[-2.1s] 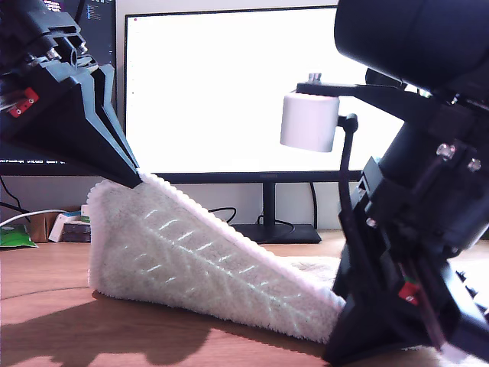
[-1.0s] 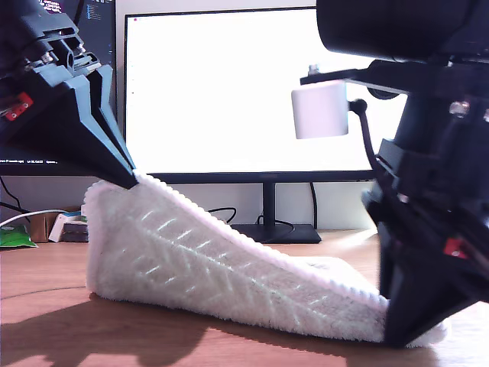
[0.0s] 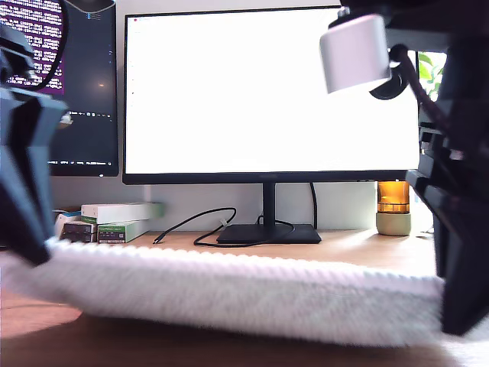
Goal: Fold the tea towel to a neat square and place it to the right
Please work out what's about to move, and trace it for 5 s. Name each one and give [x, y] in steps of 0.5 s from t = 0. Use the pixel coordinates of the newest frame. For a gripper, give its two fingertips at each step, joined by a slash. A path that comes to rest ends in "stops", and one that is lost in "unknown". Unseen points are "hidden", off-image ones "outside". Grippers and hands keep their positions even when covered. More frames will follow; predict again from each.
fluffy pale tea towel: [237, 294] [240, 296] [242, 297] [243, 298] [236, 294] [229, 291] [224, 293] [222, 301] [220, 303] [220, 309] [220, 310]
left gripper: [43, 261]/[53, 242] [29, 259]/[39, 241] [15, 256]/[25, 240] [12, 253]/[21, 238] [50, 245]/[58, 233] [89, 237]/[95, 227] [112, 242]/[117, 233] [111, 265]/[115, 257] [118, 262]/[124, 253] [118, 254]/[126, 238] [113, 226]/[120, 214]
right gripper: [452, 330]/[443, 287] [450, 310]/[440, 267] [447, 290]/[438, 247] [438, 273]/[429, 233] [402, 266]/[396, 237] [366, 258]/[363, 241] [340, 261]/[340, 251] [330, 280]/[329, 269] [329, 284]/[329, 273] [331, 283]/[330, 269] [336, 252]/[333, 242]

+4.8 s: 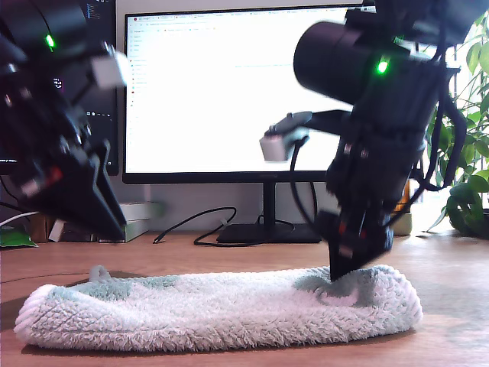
fluffy pale tea towel: [220, 310] [220, 310] [220, 310] [220, 310] [220, 310] [220, 310] [220, 310] [220, 310] [222, 310] [232, 308] [245, 305]
left gripper: [119, 239]/[125, 223] [105, 207]/[112, 201] [108, 176]/[116, 169] [112, 145]/[119, 137] [95, 196]/[102, 188] [114, 249]/[121, 242] [132, 283]/[138, 274] [128, 300]/[135, 291] [112, 311]/[119, 304] [124, 306]/[130, 301] [144, 294]/[150, 288]
right gripper: [333, 281]/[332, 268] [339, 209]/[333, 204] [334, 196]/[329, 189] [329, 182]/[325, 174] [349, 217]/[343, 209] [310, 232]/[305, 226] [289, 254]/[283, 248] [302, 269]/[296, 263] [342, 288]/[338, 283] [351, 291]/[347, 285] [362, 296]/[357, 288]

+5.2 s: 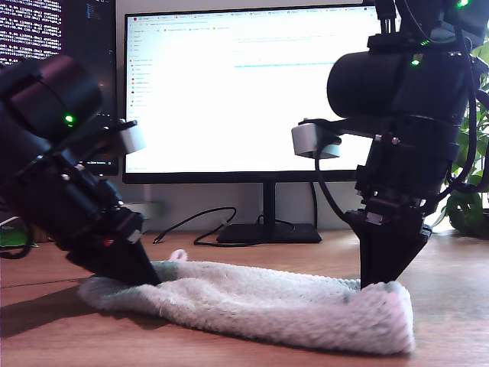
fluffy pale tea towel: [252, 303] [259, 304] [256, 303] [256, 304] [253, 305] [248, 306] [242, 307] [235, 304] stops
left gripper: [154, 287]/[160, 282] [173, 276]/[178, 271] [192, 269]/[197, 264] [214, 264]/[219, 259] [234, 258]/[239, 253] [243, 249]/[248, 244] [235, 226]/[239, 221] [211, 186]/[216, 182] [193, 143]/[198, 139] [173, 123]/[178, 117] [142, 141]/[147, 135]
right gripper: [368, 298]/[362, 290] [351, 308]/[343, 299] [337, 314]/[327, 306] [318, 325]/[307, 316] [298, 333]/[287, 325] [290, 337]/[279, 329] [277, 330]/[267, 322] [261, 279]/[253, 271] [265, 233]/[258, 225] [266, 209]/[260, 201] [289, 177]/[283, 171]

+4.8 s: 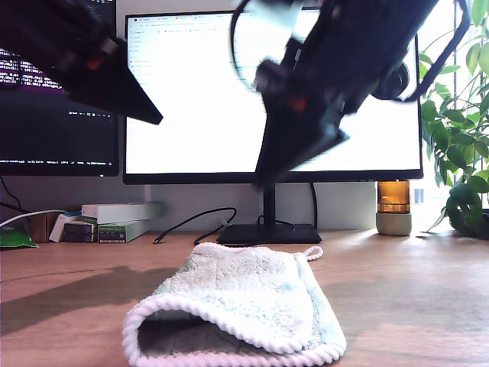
left gripper: [157, 124]/[163, 117] [126, 159]/[132, 152] [132, 209]/[139, 202] [142, 305]/[148, 297] [156, 315]/[163, 304] [164, 312]/[170, 303] [167, 310]/[174, 301] [169, 310]/[175, 302] [168, 311]/[175, 302] [166, 321]/[173, 311] [161, 335]/[169, 324]
right gripper: [261, 187]/[254, 180] [318, 167]/[312, 161] [352, 219]/[344, 210] [332, 226]/[322, 216] [301, 292]/[301, 264] [244, 331]/[252, 296] [183, 320]/[200, 288] [188, 331]/[204, 299] [217, 348]/[229, 314] [235, 355]/[244, 321] [243, 357]/[250, 324]

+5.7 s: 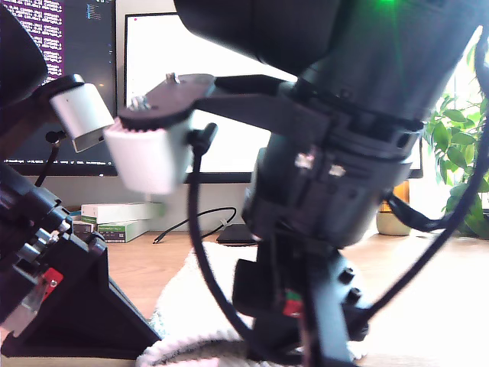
fluffy pale tea towel: [244, 312] [246, 310] [248, 308] [257, 306] [264, 306] [266, 306] [269, 306] [273, 306] [276, 306] [282, 305] [292, 304]
left gripper: [155, 356]/[164, 343] [158, 344]/[166, 333] [161, 333]/[168, 324] [165, 324]/[172, 314] [177, 333]/[183, 302] [181, 353]/[191, 307] [184, 365]/[201, 322] [208, 365]/[222, 317] [225, 358]/[228, 322] [240, 345]/[235, 318] [260, 329]/[251, 300]
right gripper: [253, 359]/[260, 327] [271, 338]/[274, 313] [289, 316]/[289, 298] [319, 322]/[315, 302] [333, 326]/[328, 304] [335, 326]/[329, 304] [340, 328]/[335, 305] [347, 329]/[342, 305] [357, 332]/[350, 307] [347, 312]/[337, 277] [322, 274]/[308, 226]

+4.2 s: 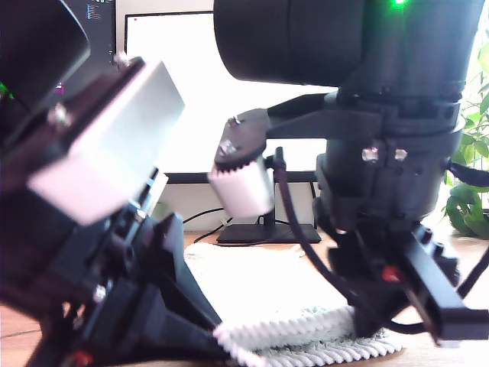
fluffy pale tea towel: [277, 306] [286, 305] [290, 297] [286, 277] [281, 258] [278, 255] [274, 256] [274, 260] [281, 277] [295, 264] [285, 268]
left gripper: [228, 355]/[225, 330] [248, 339]/[241, 311] [256, 308]/[248, 280] [246, 257]/[238, 231] [236, 205]/[229, 183] [228, 199]/[220, 174] [215, 198]/[205, 171] [204, 199]/[192, 169] [184, 218]/[173, 182] [189, 183]/[174, 137] [178, 187]/[168, 147]
right gripper: [362, 334]/[355, 308] [337, 297]/[325, 257] [323, 274]/[310, 224] [326, 272]/[317, 218] [328, 270]/[323, 211] [326, 266]/[323, 218] [326, 265]/[324, 224] [333, 272]/[330, 229] [364, 291]/[357, 236] [426, 256]/[412, 188] [377, 231]/[370, 180]

